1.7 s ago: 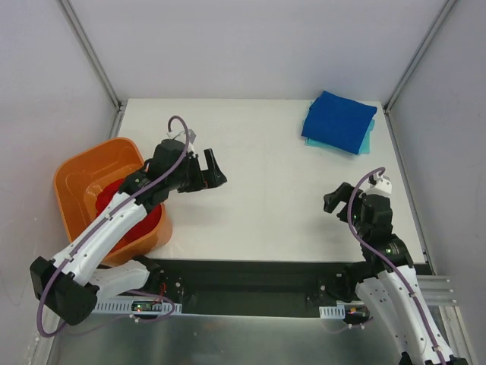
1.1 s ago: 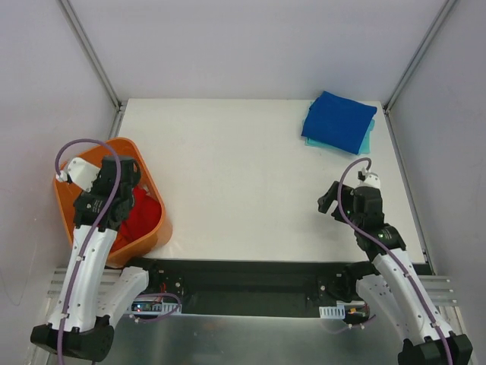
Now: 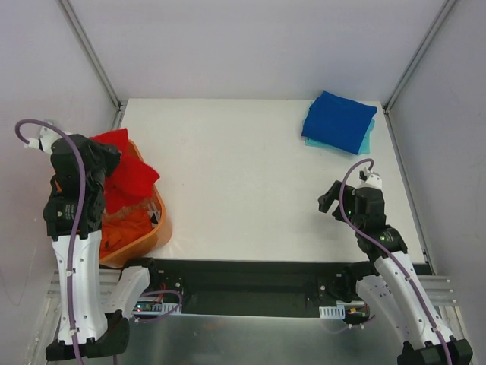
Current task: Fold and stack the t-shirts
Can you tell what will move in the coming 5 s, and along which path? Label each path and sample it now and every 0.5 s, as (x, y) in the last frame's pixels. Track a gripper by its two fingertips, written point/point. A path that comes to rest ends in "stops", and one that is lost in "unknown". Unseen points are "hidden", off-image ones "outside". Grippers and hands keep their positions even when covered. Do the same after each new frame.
red t-shirt: (121, 172) (184, 180) (246, 187) (281, 192) (281, 192) (281, 192) (280, 180) (286, 202) (282, 217) (273, 207) (272, 210)
robot's left gripper: (113, 146)/(114, 145) (216, 101)/(217, 100) (224, 169)/(248, 167) (207, 206)/(231, 200) (222, 218)/(239, 214) (241, 216)/(241, 216) (232, 201)/(233, 201) (200, 175)/(201, 175) (201, 174)/(201, 174) (176, 179)/(176, 179) (183, 197)/(183, 197)
robot's right gripper: (320, 198)/(343, 206) (321, 199)/(344, 208) (329, 199)/(353, 210) (281, 190)/(306, 189) (251, 163)/(270, 162) (262, 179)/(264, 178) (283, 160)/(284, 160) (324, 164)/(325, 164) (331, 172)/(332, 172) (372, 183)/(373, 184) (332, 185)/(355, 190)

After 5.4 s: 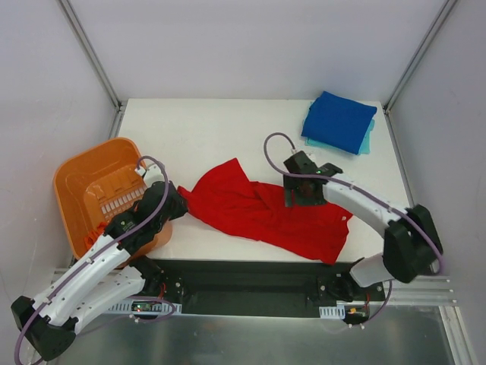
red t-shirt: (270, 211) (270, 211) (274, 194) (289, 186) (291, 192) (273, 186) (273, 197) (273, 201) (275, 197) (276, 192) (276, 190)
robot's left gripper: (184, 199)/(185, 199) (184, 201)/(184, 201) (172, 169)/(173, 169) (138, 160)/(138, 160) (154, 111)/(155, 111) (188, 123)/(205, 122) (191, 131)/(218, 128) (198, 175)/(223, 171) (203, 178)/(227, 174) (204, 166)/(227, 161) (204, 173)/(229, 168)
robot's right gripper: (292, 204)/(313, 203) (306, 202)/(307, 202) (372, 160)/(372, 160) (484, 162)/(484, 162) (465, 75)/(465, 75) (333, 106)/(342, 106) (324, 123)/(351, 124) (311, 187)/(335, 192) (310, 170)/(333, 177) (310, 156)/(332, 161) (310, 193)/(336, 197)

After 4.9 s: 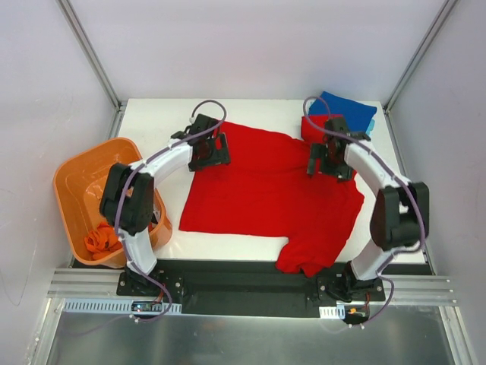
red t-shirt: (276, 190) (277, 186) (279, 178) (279, 176) (280, 176) (281, 177) (281, 178) (281, 179) (281, 179) (282, 189) (279, 197)
robot's left gripper: (203, 168)/(228, 163) (205, 195)/(229, 190) (209, 185)/(232, 179) (201, 194)/(225, 186) (197, 220)/(209, 215) (202, 217)/(203, 216) (202, 216)/(203, 216) (201, 216)/(202, 216) (201, 216)/(202, 216) (201, 224)/(202, 224) (196, 229)/(197, 229)
robot's right gripper: (312, 178)/(337, 182) (308, 205)/(333, 210) (315, 178)/(339, 181) (316, 187)/(343, 190) (320, 206)/(346, 212) (319, 212)/(345, 218) (304, 241)/(330, 242) (304, 250)/(316, 251) (318, 251)/(318, 251) (325, 272)/(325, 272) (316, 275)/(316, 275)

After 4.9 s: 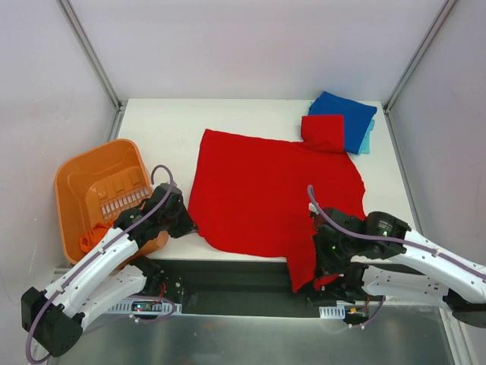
red t-shirt: (279, 198) (279, 193) (281, 188) (282, 183) (281, 182) (281, 182) (281, 182) (280, 176) stops
robot's left gripper: (197, 228)/(198, 227) (195, 227)/(196, 227) (198, 208)/(198, 207) (195, 192)/(196, 191) (199, 186)/(200, 185) (183, 182)/(205, 169) (200, 195)/(224, 185) (204, 203)/(227, 193) stops
robot's right gripper: (317, 276)/(317, 276) (317, 254)/(317, 254) (339, 214)/(339, 214) (347, 197)/(348, 197) (341, 181)/(341, 181) (321, 167)/(347, 163) (310, 206)/(335, 214) (299, 189)/(320, 199) (298, 168)/(319, 177) (308, 181)/(328, 188) (318, 185)/(323, 187)

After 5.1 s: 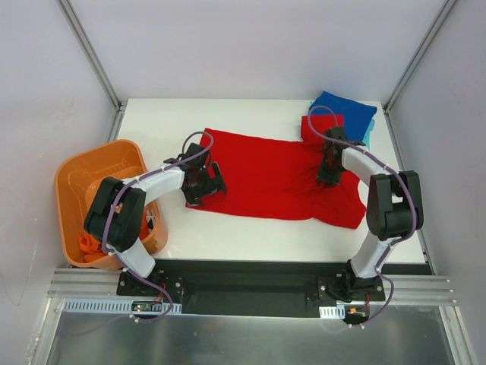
red t-shirt: (280, 176) (280, 176) (280, 176) (280, 179) (281, 186) (281, 191) (281, 194) (280, 203) (278, 212) stops
robot's left gripper: (202, 203)/(225, 193) (202, 203)/(225, 193) (202, 204)/(224, 194) (200, 207)/(223, 196) (200, 224)/(222, 213) (194, 234)/(219, 224) (207, 205)/(233, 198) (201, 221)/(225, 214) (198, 236)/(223, 227) (199, 203)/(225, 194) (183, 169)/(206, 162)
robot's right gripper: (320, 184)/(325, 186) (308, 166)/(317, 167) (307, 173)/(332, 177) (322, 209)/(344, 221) (334, 215)/(353, 232) (339, 216)/(359, 234) (307, 202)/(332, 208) (302, 220)/(327, 225) (304, 237)/(330, 242) (305, 190)/(332, 195) (307, 142)/(332, 145)

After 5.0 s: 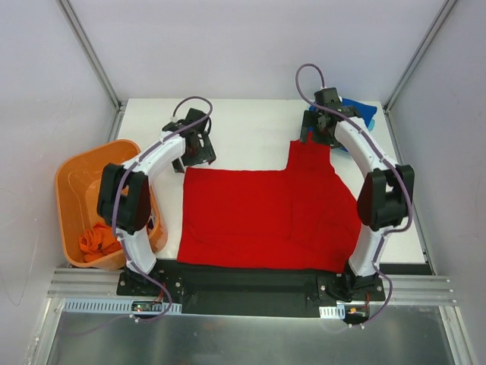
red t-shirt: (278, 214) (278, 214) (278, 214) (278, 214) (278, 214) (278, 215) (277, 221) (276, 233) stops
robot's left gripper: (183, 170)/(207, 163) (182, 169)/(195, 165) (190, 169)/(190, 169) (188, 173)/(189, 173) (189, 170)/(189, 170) (190, 171)/(190, 170) (187, 189)/(187, 189) (179, 207)/(179, 207) (180, 210)/(181, 209) (174, 219)/(199, 208) (197, 209)/(223, 202)
robot's right gripper: (307, 143)/(332, 146) (311, 132)/(336, 132) (313, 131)/(338, 131) (314, 130)/(334, 132) (319, 132)/(323, 133) (320, 142)/(320, 142) (334, 169)/(334, 169) (361, 210)/(361, 210) (366, 230)/(366, 230) (343, 237)/(372, 247) (319, 213)/(345, 222)

